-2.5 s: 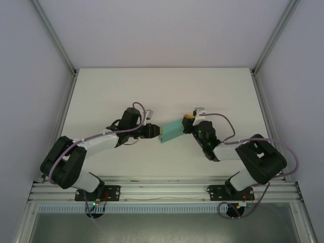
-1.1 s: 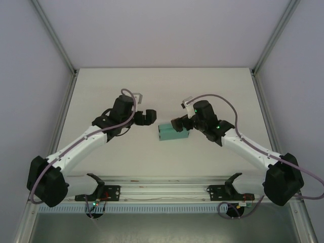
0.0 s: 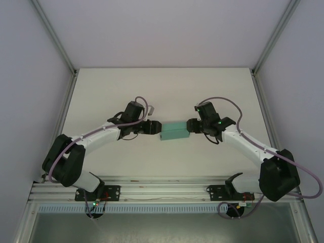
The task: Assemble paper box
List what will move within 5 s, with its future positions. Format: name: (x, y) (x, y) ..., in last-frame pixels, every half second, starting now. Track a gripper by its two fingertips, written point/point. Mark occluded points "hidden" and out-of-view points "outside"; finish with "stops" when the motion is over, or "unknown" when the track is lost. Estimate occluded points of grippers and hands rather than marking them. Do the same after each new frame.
robot's left gripper: (154, 127)/(162, 128) (159, 127)/(164, 128) (161, 126)/(162, 126) (159, 124)/(164, 124) (153, 118)/(168, 120) (153, 118)/(168, 121) (153, 122)/(168, 124) (155, 123)/(167, 124) (156, 123)/(166, 124) (159, 122)/(165, 123) (160, 121)/(166, 122)
robot's right gripper: (186, 127)/(193, 125) (185, 124)/(187, 123) (186, 124)/(186, 124) (186, 123)/(188, 123) (184, 120)/(194, 118) (179, 126)/(189, 111) (185, 118)/(199, 107) (187, 122)/(202, 114) (186, 122)/(199, 116) (184, 120)/(197, 113) (184, 120)/(198, 111)

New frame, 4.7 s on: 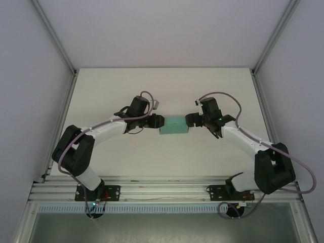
teal paper box: (174, 125) (176, 125) (177, 125) (178, 119) (179, 113) (178, 114) (177, 116) stops
robot's left gripper: (160, 121)/(165, 122) (157, 121)/(168, 123) (155, 117)/(169, 119) (151, 117)/(166, 119) (144, 121)/(159, 123) (133, 123)/(150, 124) (128, 124)/(144, 122) (154, 121)/(167, 118) (163, 121)/(175, 118) stops
robot's right gripper: (185, 120)/(199, 114) (181, 124)/(193, 111) (181, 127)/(189, 112) (180, 131)/(181, 115) (179, 122)/(181, 115) (178, 125)/(180, 115) (171, 138)/(178, 121) (181, 107)/(195, 100) (177, 113)/(188, 109) (175, 116)/(182, 114) (173, 118)/(178, 117)

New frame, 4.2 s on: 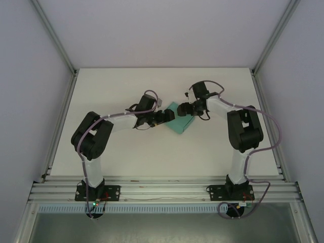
robot's left gripper: (164, 121)/(175, 117) (165, 121)/(175, 118) (164, 122)/(172, 119) (167, 118)/(171, 116) (167, 117)/(171, 115) (163, 120)/(172, 118) (164, 123)/(173, 121) (169, 124)/(173, 123) (171, 122)/(171, 122) (164, 123)/(172, 121) (156, 109)/(169, 106)
robot's right gripper: (176, 114)/(185, 111) (175, 117)/(181, 115) (173, 118)/(178, 118) (173, 116)/(178, 115) stops

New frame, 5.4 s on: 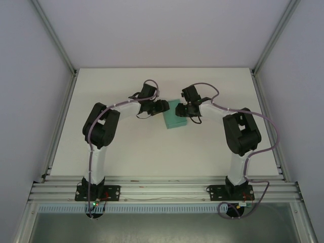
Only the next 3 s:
robot's left gripper: (163, 110)/(170, 108) (166, 109)/(168, 108) (161, 110)/(168, 108) (144, 94)/(160, 92) (91, 117)/(109, 111) (92, 118)/(109, 115) (93, 113)/(111, 110)
robot's right gripper: (174, 114)/(179, 113) (175, 113)/(179, 113) (175, 113)/(183, 111) (180, 104)/(196, 101) (215, 118)/(234, 119) (220, 114)/(237, 117) (218, 109)/(235, 111)

